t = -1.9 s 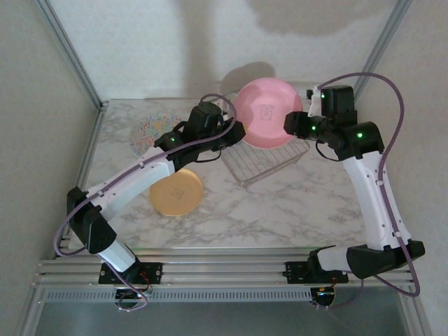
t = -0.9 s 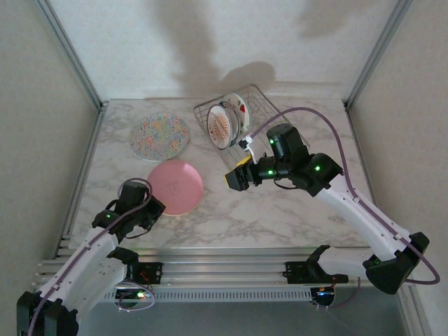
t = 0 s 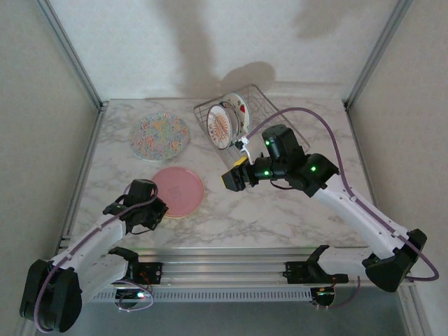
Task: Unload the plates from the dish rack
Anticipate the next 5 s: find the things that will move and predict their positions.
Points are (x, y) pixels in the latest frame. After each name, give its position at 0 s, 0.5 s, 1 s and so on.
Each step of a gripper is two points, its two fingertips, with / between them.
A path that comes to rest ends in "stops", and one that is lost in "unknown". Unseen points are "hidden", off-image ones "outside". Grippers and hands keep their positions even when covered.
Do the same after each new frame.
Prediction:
watermelon pattern plate: (236, 118) (236, 118) (236, 118) (236, 118) (236, 118) (236, 118) (236, 118) (237, 117) (240, 115) (253, 113) (266, 111)
robot's left gripper: (164, 211)/(165, 211) (163, 210)/(167, 203) (159, 211)/(167, 196) (166, 155)/(174, 140) (195, 127)/(206, 119) (197, 119)/(210, 112) (197, 118)/(210, 111) (197, 118)/(210, 111) (198, 117)/(210, 111) (210, 118)/(222, 112) (236, 135)/(248, 128)
robot's right gripper: (221, 178)/(234, 167) (221, 178)/(234, 167) (236, 151)/(254, 143) (253, 119)/(268, 119) (245, 113)/(255, 113) (243, 115)/(250, 114) (245, 117)/(248, 116) (244, 116)/(247, 115) (249, 108)/(252, 108) (287, 94)/(291, 94) (291, 112)/(294, 113)

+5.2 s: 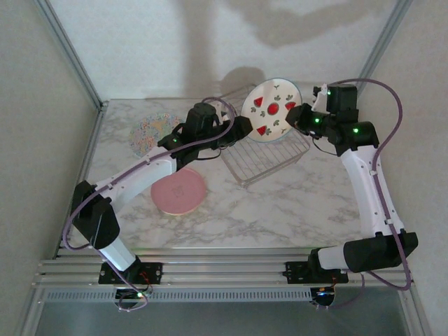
watermelon pattern plate: (272, 110) (269, 108) (267, 107) (265, 115) (226, 137) (184, 174) (180, 186) (178, 193) stops
robot's left gripper: (241, 133)/(252, 126) (240, 133)/(250, 127) (245, 123)/(245, 123) (242, 128)/(243, 127) (199, 147)/(199, 146) (164, 188)/(165, 187) (161, 211)/(161, 210) (163, 207)/(163, 206) (159, 205)/(163, 196) (157, 209)/(161, 202) (157, 208)/(158, 206)
robot's right gripper: (287, 116)/(290, 118) (282, 119)/(283, 121) (283, 118)/(284, 120) (280, 120)/(288, 130) (277, 125)/(291, 129) (240, 161)/(254, 149) (234, 170)/(246, 156) stops

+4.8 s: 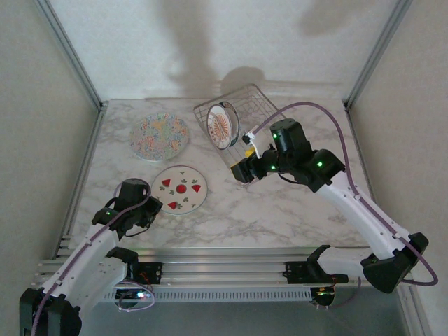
green-rimmed white plate: (226, 124) (226, 124) (226, 124) (226, 124) (226, 124) (227, 123) (234, 112) (243, 98) (250, 103) (258, 108) (252, 113)
robot's left gripper: (157, 209)/(159, 206) (155, 204)/(158, 199) (164, 155)/(168, 148) (186, 136)/(192, 131) (186, 127)/(191, 123) (185, 127)/(191, 124) (185, 127)/(192, 123) (191, 125)/(197, 121) (228, 134)/(237, 128) (240, 132)/(245, 129) (239, 125)/(240, 125)
robot's right gripper: (232, 168)/(245, 155) (238, 153)/(255, 145) (238, 128)/(251, 127) (234, 123)/(241, 123) (234, 122)/(239, 121) (234, 119)/(236, 119) (235, 118)/(237, 118) (256, 95)/(257, 95) (278, 105)/(280, 106) (276, 116)/(277, 117) (273, 117)/(280, 123)

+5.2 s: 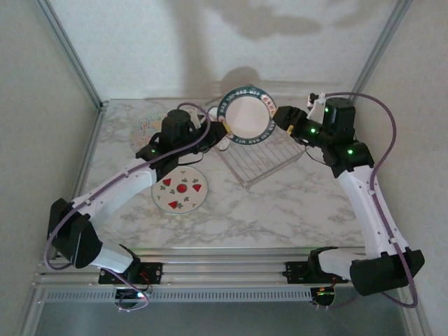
green-rimmed white plate: (247, 116) (204, 139) (181, 179) (180, 191) stops
robot's left gripper: (228, 129)/(228, 129) (186, 154)/(186, 154) (166, 196)/(166, 196) (167, 205)/(167, 205) (169, 205)/(170, 203) (166, 207)/(169, 202) (161, 206)/(165, 198) (157, 179)/(164, 165) (172, 135)/(181, 124) (175, 130)/(185, 120) (178, 129)/(188, 120)
robot's right gripper: (273, 115)/(283, 123) (267, 129)/(281, 132) (244, 152)/(258, 145) (238, 158)/(251, 149) (234, 159)/(247, 150) (234, 159)/(247, 150) (234, 159)/(247, 150) (231, 146)/(246, 140) (227, 128)/(242, 125) (221, 126)/(235, 124) (223, 128)/(229, 126)

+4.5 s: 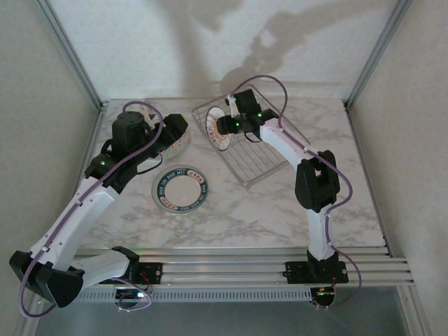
orange sunburst plate: (218, 128) (219, 128) (219, 127) (223, 121) (241, 95) (244, 106) (244, 113) (244, 113) (229, 126) (193, 160) (182, 188)
robot's left gripper: (175, 130)/(185, 120) (178, 129)/(188, 120) (179, 130)/(189, 121) (179, 130)/(189, 121) (192, 127)/(202, 117) (219, 135)/(228, 125) (226, 127)/(229, 123) (229, 122)/(229, 122) (216, 126)/(216, 125) (174, 171)/(175, 171) (167, 197)/(167, 197)
robot's right gripper: (221, 126)/(235, 124) (223, 128)/(229, 126) (224, 125)/(226, 125) (226, 120)/(228, 119) (248, 95)/(251, 95) (253, 107)/(255, 108) (253, 116)/(254, 118) (255, 114)/(259, 119) (268, 116)/(279, 122) (243, 166)/(256, 157) (237, 184)/(247, 172)

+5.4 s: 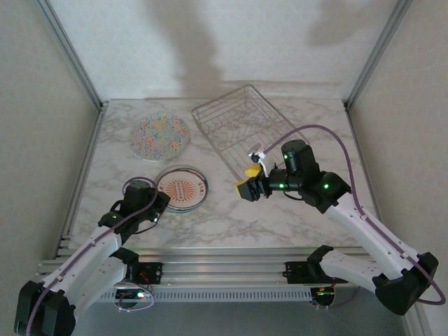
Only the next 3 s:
robot's left gripper: (167, 199)/(167, 198) (164, 202)/(169, 192) (155, 206)/(164, 191) (134, 176)/(151, 156) (105, 182)/(127, 165) (108, 178)/(131, 166) (112, 165)/(135, 155)
robot's right gripper: (235, 187)/(245, 174) (234, 185)/(244, 173) (234, 177)/(246, 165) (300, 153)/(328, 160) (296, 183)/(322, 184) (293, 165)/(317, 166) (291, 163)/(315, 164)

